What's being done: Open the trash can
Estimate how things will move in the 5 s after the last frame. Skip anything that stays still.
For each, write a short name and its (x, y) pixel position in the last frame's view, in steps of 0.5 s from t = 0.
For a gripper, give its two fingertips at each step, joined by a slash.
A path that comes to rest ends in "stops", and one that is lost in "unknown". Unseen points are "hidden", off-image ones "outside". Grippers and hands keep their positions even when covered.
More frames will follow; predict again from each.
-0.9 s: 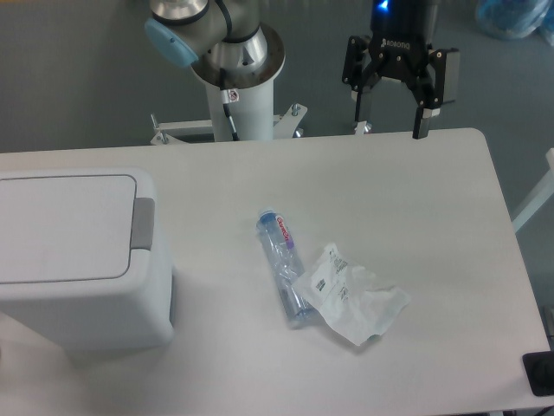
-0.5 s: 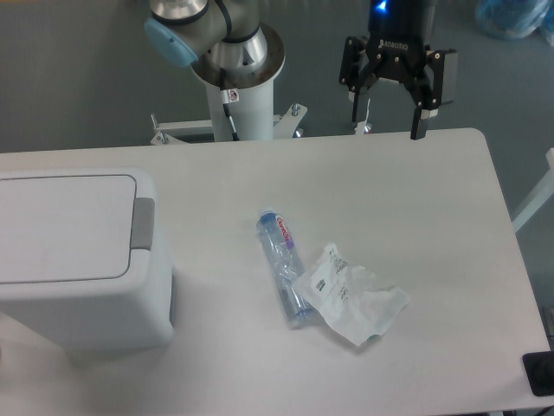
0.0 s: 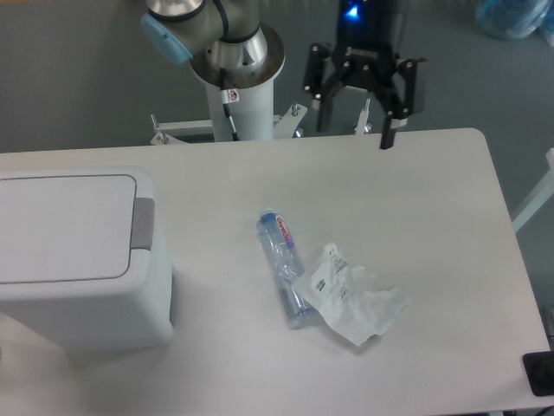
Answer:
gripper: (389, 144)/(330, 129) (322, 168)/(255, 153) (261, 206)/(193, 186) (222, 224)/(156, 203) (215, 231)/(150, 210) (215, 236)/(151, 215) (210, 241)/(148, 219) (208, 244)/(146, 223) stops

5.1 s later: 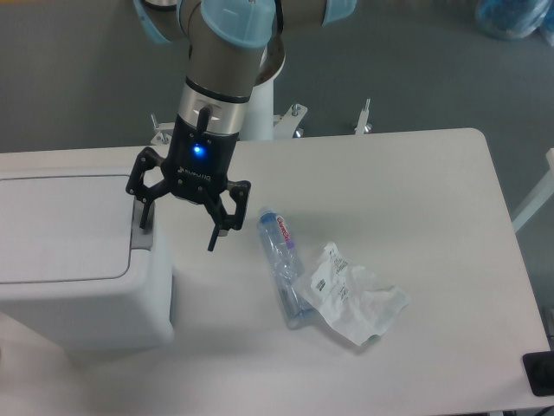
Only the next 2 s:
white trash can lid: (64, 228) (64, 228) (50, 222) (3, 199) hidden

